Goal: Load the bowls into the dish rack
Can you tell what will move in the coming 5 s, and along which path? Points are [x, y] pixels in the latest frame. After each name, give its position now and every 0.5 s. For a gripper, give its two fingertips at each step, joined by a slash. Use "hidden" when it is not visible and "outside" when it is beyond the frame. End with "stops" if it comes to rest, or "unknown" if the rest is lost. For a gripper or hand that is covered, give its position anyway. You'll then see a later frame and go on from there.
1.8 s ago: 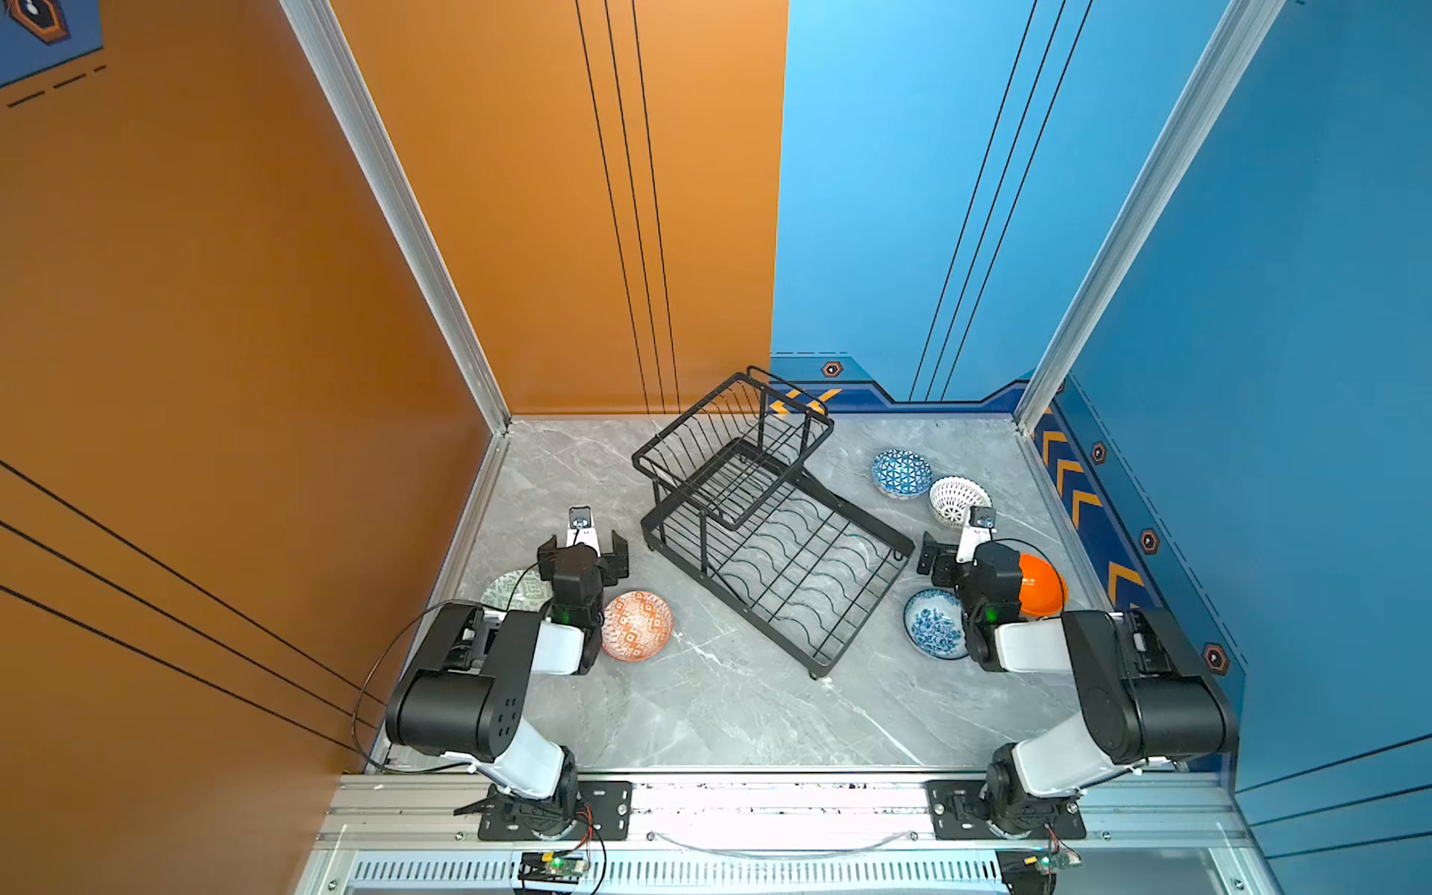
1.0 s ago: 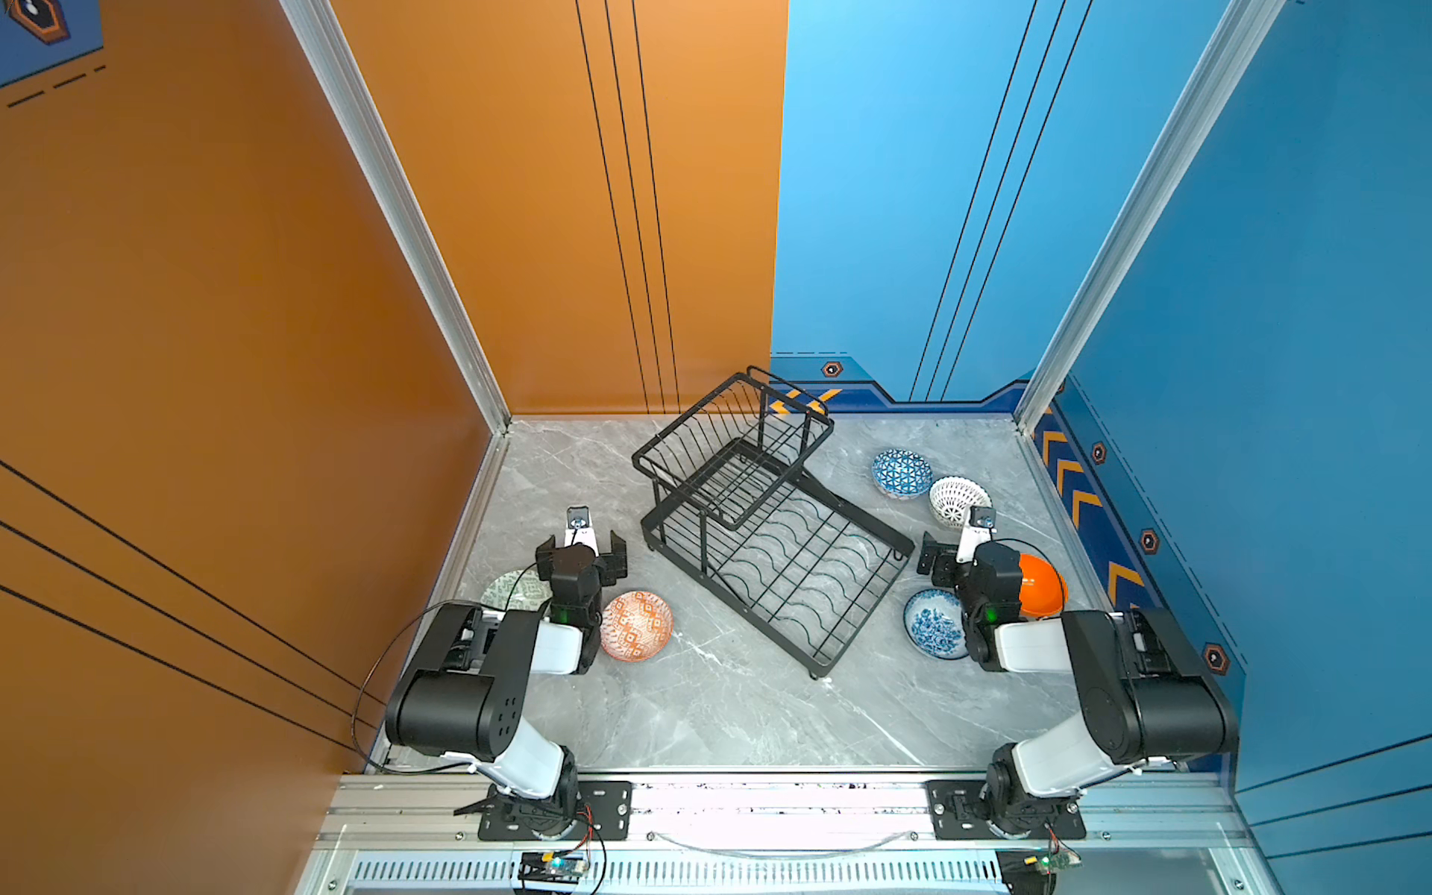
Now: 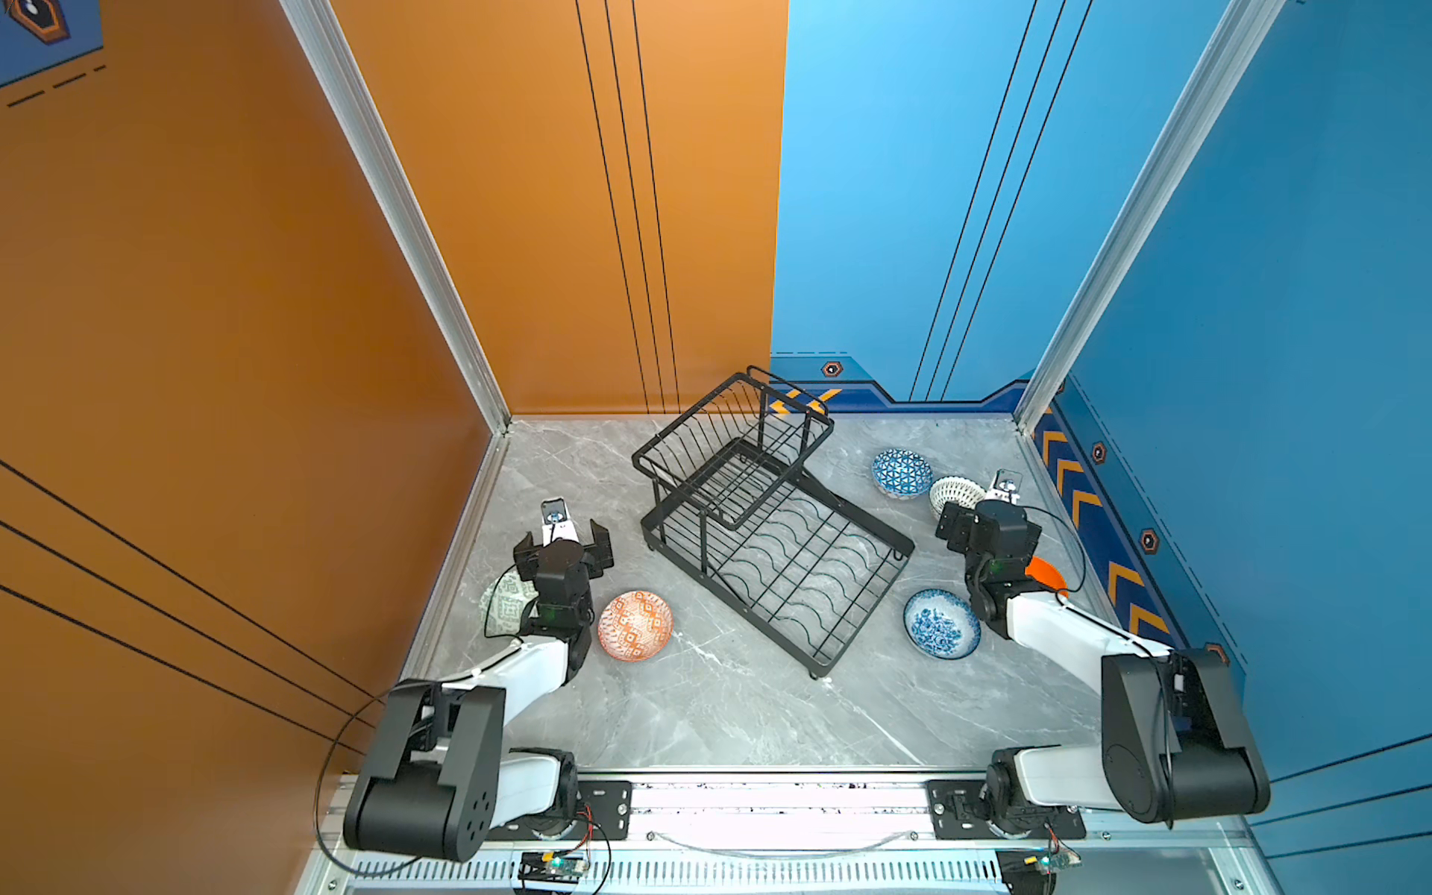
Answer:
black wire dish rack: [767, 524] [767, 524] [767, 524] [763, 520] [739, 505] [713, 486] [703, 477] stops
robot's left gripper: [534, 535]/[591, 523] [536, 496]/[591, 472] [567, 502]/[610, 467] [593, 490]/[628, 454] [596, 482]/[628, 445] [590, 470]/[621, 432] [593, 472]/[625, 433] [597, 465]/[630, 427] [611, 471]/[645, 435] [614, 476]/[648, 440] [619, 484]/[655, 448]
robot's right gripper: [957, 504]/[1015, 520] [945, 506]/[993, 542] [880, 545]/[928, 575] [866, 555]/[900, 574] [864, 549]/[878, 555] [829, 512]/[837, 515] [807, 489]/[829, 499] [799, 532]/[829, 542] [790, 542]/[842, 557] [791, 541]/[841, 556] [802, 559]/[820, 565]

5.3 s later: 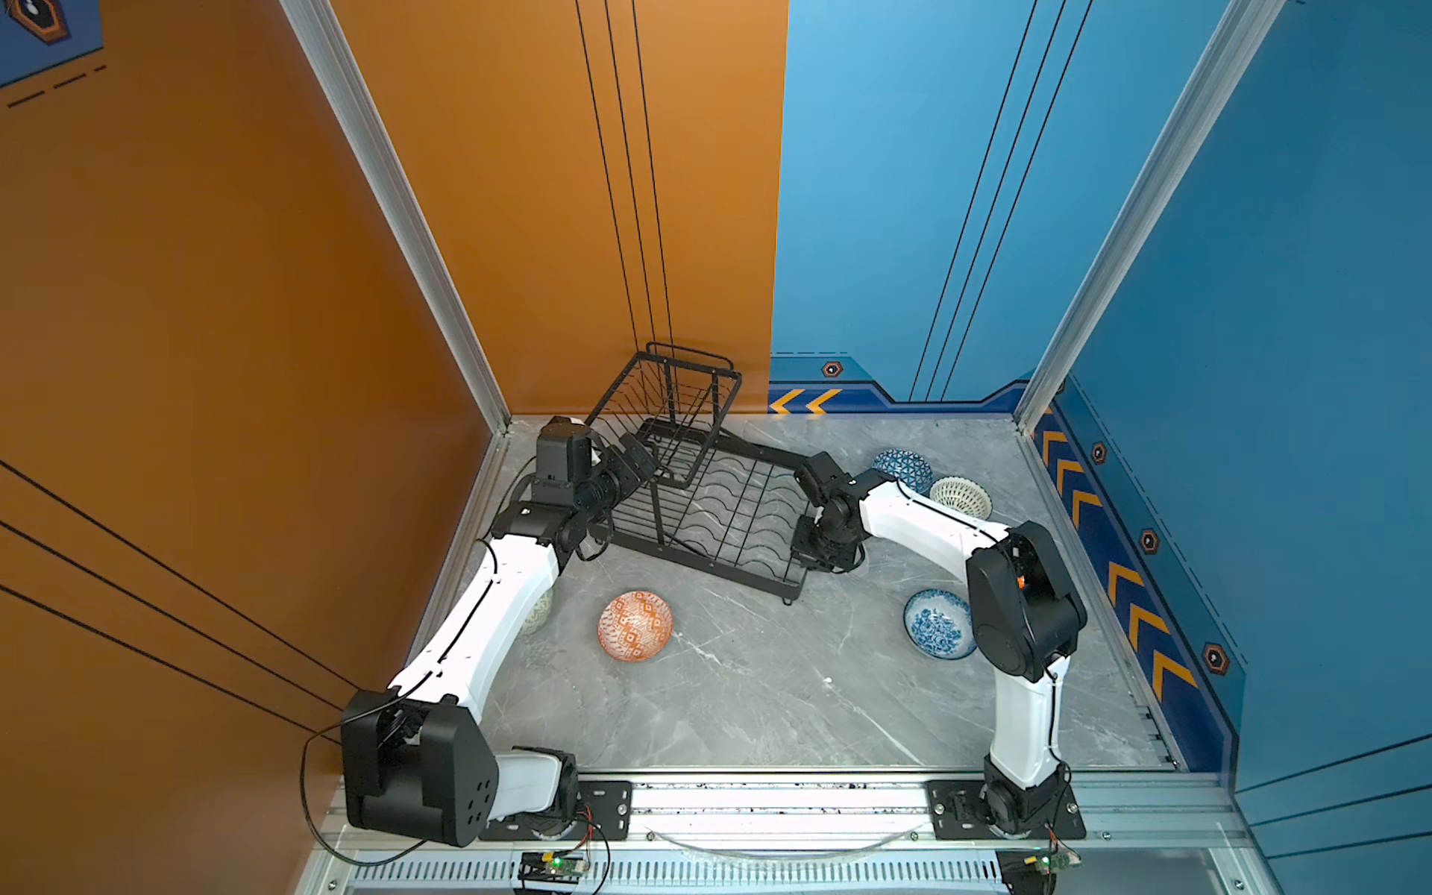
black wire dish rack: [705, 477] [710, 467] [716, 450] stops
robot's left gripper: [620, 484]/[657, 449] [631, 484]/[668, 449] [637, 485]/[676, 451] [639, 488]/[679, 455] [641, 488]/[682, 456] [651, 492]/[693, 461] [656, 492]/[698, 462] [659, 488]/[702, 458] [663, 508]/[706, 479] [672, 541]/[717, 513] [702, 530]/[749, 507]
robot's right gripper: [803, 566]/[807, 567] [816, 546]/[819, 547] [831, 512]/[833, 512] [820, 499]/[837, 500] [816, 489]/[850, 494] [820, 523]/[844, 527] [839, 514]/[843, 515] [837, 502]/[855, 504] [800, 517]/[842, 522] [812, 525]/[867, 538] [861, 532]/[913, 556]

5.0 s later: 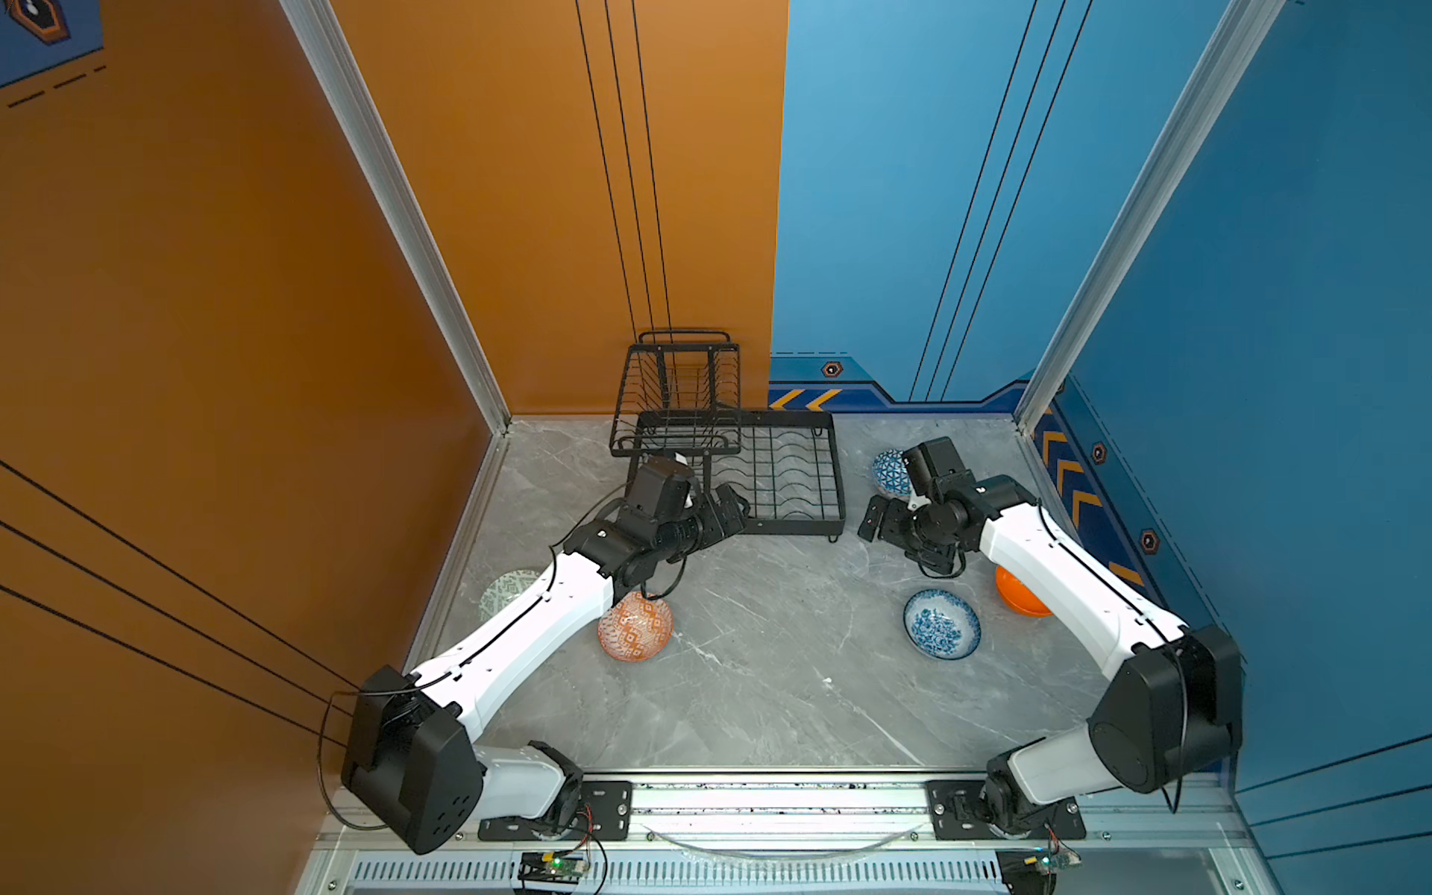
blue and white floral bowl: [942, 624] [942, 624] [942, 624] [942, 624] [942, 624] [933, 604] [868, 573] [853, 569] stops
robot's left gripper: [702, 530]/[749, 507] [787, 501]/[838, 491] [822, 508]/[875, 505] [828, 516]/[881, 513] [823, 526]/[875, 522] [792, 535]/[844, 528] [752, 535]/[803, 522] [729, 540]/[779, 523] [730, 542]/[780, 525] [770, 545]/[822, 536] [791, 562]/[831, 555]
robot's right gripper: [861, 532]/[913, 556] [887, 545]/[941, 570] [920, 552]/[972, 586] [905, 576]/[952, 608] [894, 594]/[916, 606] [891, 596]/[897, 599] [835, 566]/[838, 567] [807, 567]/[814, 569] [801, 559]/[829, 565] [847, 527]/[901, 544] [902, 550]/[958, 578]

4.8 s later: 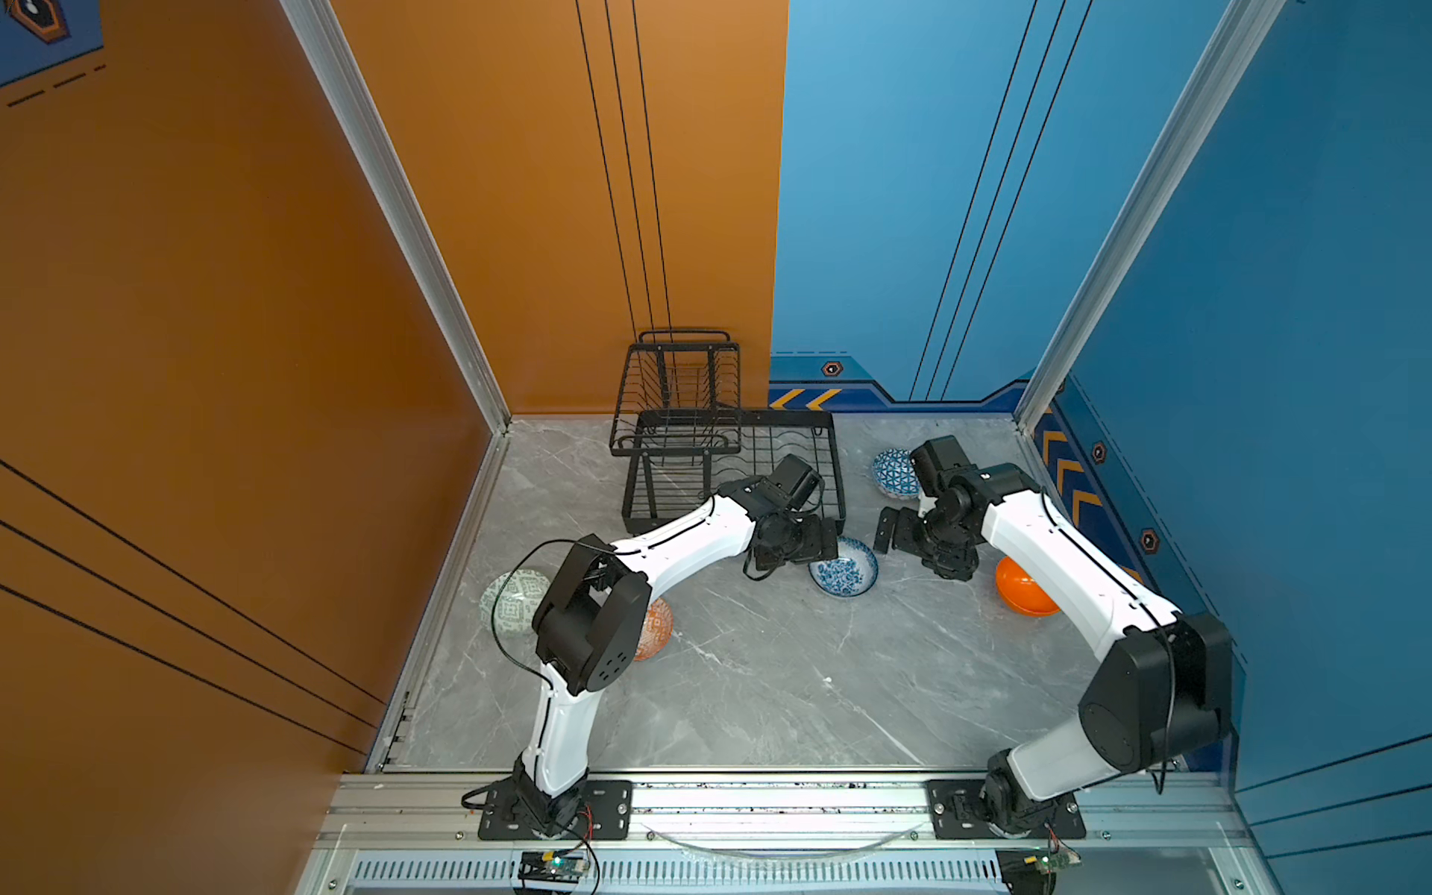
blue and white floral bowl: [844, 566] [844, 566] [844, 566] [844, 567] [843, 553] [822, 460] [818, 400] stops
robot's left gripper: [787, 560]/[836, 552] [793, 567]/[827, 561] [805, 573]/[826, 569] [814, 575]/[821, 574] [814, 574]/[816, 574] [787, 460]/[790, 459] [780, 399]/[783, 398] stops
robot's right gripper: [876, 550]/[933, 571] [905, 550]/[960, 581] [898, 550]/[952, 582] [897, 550]/[949, 582] [888, 518]/[942, 546] [876, 407]/[920, 446] [859, 357]/[891, 406] [838, 336]/[862, 384] [822, 350]/[836, 384] [822, 369]/[823, 373] [818, 371]/[819, 374]

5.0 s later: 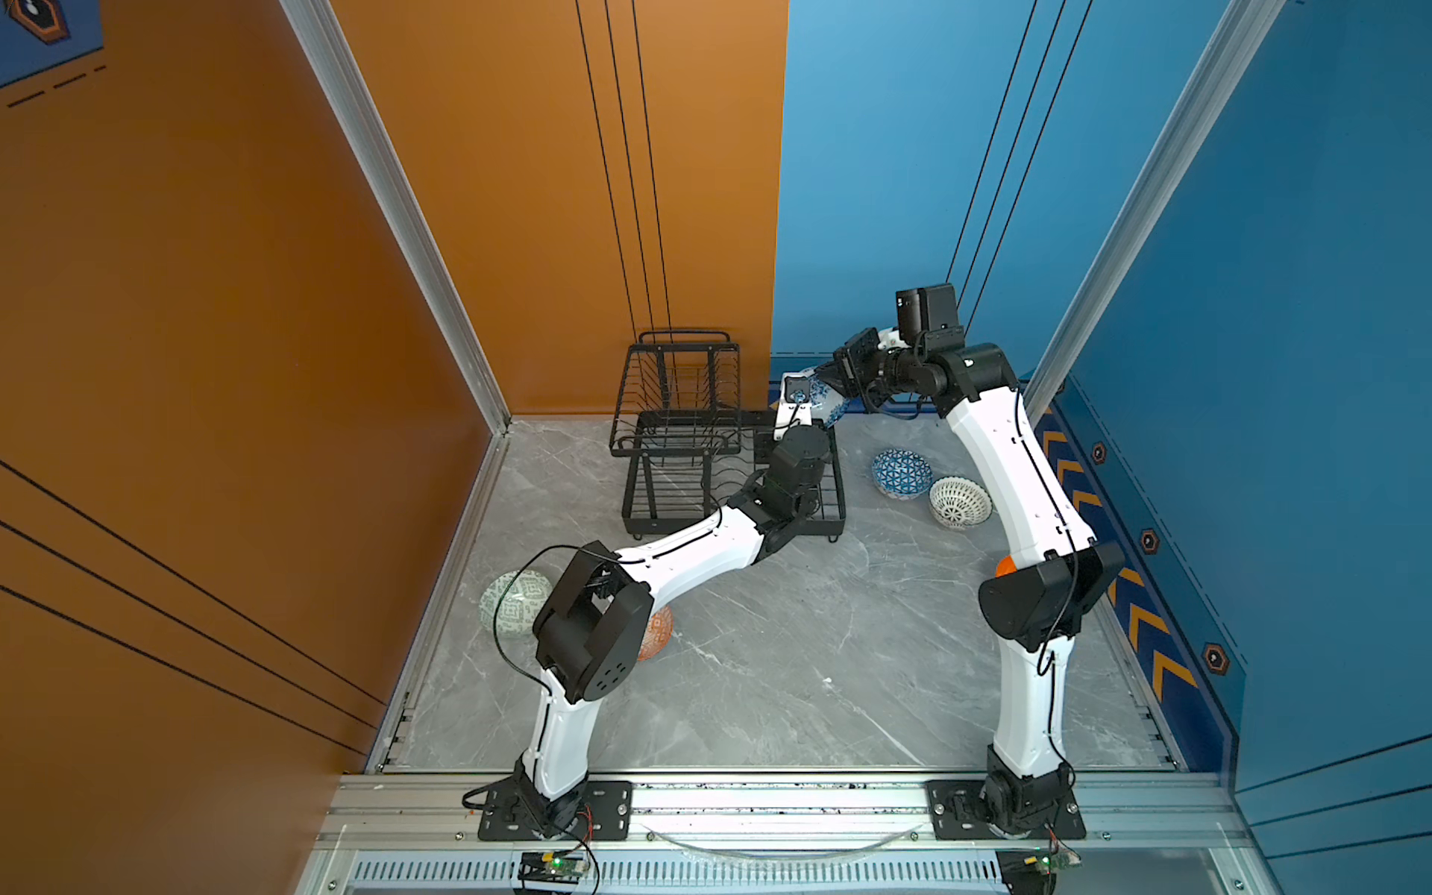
blue and white floral bowl: [821, 396] [825, 402] [835, 409] [831, 411] [826, 406] [800, 419] [770, 437] [756, 432] [738, 429] [727, 423] [723, 427]
robot's left gripper: [787, 402]/[789, 402] [789, 408]/[792, 408] [798, 411]/[800, 411] [781, 409]/[826, 411] [734, 410]/[799, 407] [641, 400]/[698, 376] [599, 431]/[647, 396] [590, 441]/[635, 403] [590, 443]/[635, 404] [600, 441]/[643, 404] [600, 437]/[644, 401]
robot's right gripper: [818, 371]/[819, 374] [816, 375]/[818, 383] [809, 382]/[811, 388] [810, 386]/[811, 390] [815, 374]/[817, 377] [789, 396]/[790, 398] [762, 414]/[763, 417] [753, 400]/[754, 402] [737, 405]/[737, 408] [726, 396]/[727, 398] [722, 402]/[723, 404]

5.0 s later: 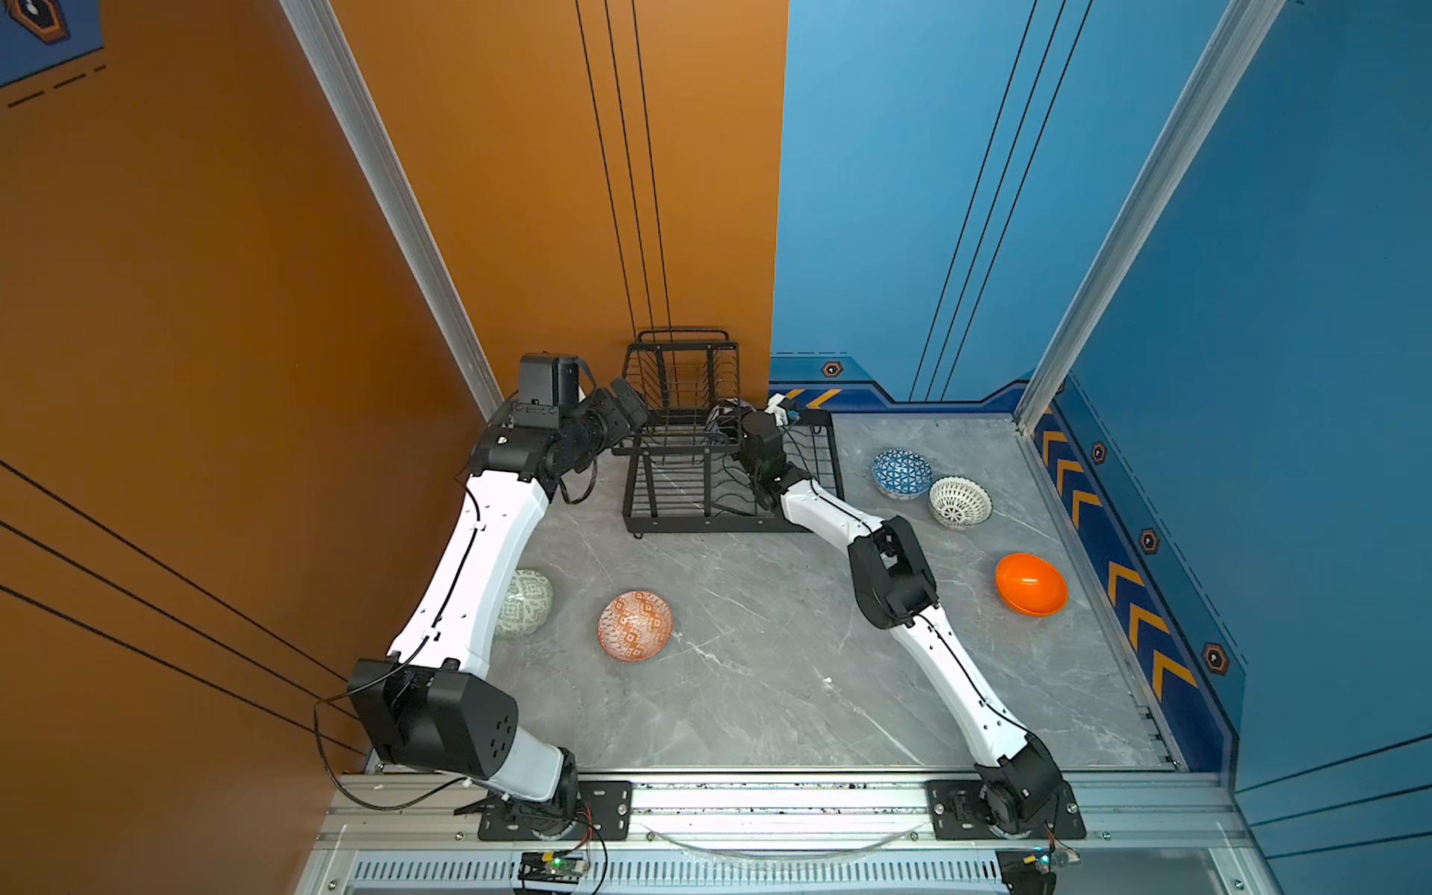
robot's left gripper: [601, 437]/[644, 401] [602, 441]/[645, 406] [604, 442]/[647, 407] [605, 442]/[647, 407] [605, 440]/[647, 405] [600, 436]/[643, 401] [621, 424]/[667, 391] [727, 384]/[778, 365] [798, 394]/[847, 380] [829, 419]/[877, 407] [837, 429]/[885, 416]
robot's right gripper: [722, 402]/[723, 404] [718, 407]/[719, 409] [719, 404]/[719, 406] [720, 408]/[720, 410] [725, 404]/[728, 413] [736, 383]/[746, 414] [796, 358]/[805, 396] [808, 421]/[842, 452] [867, 480]/[910, 512] [954, 508]/[995, 554] [979, 529]/[1022, 576]

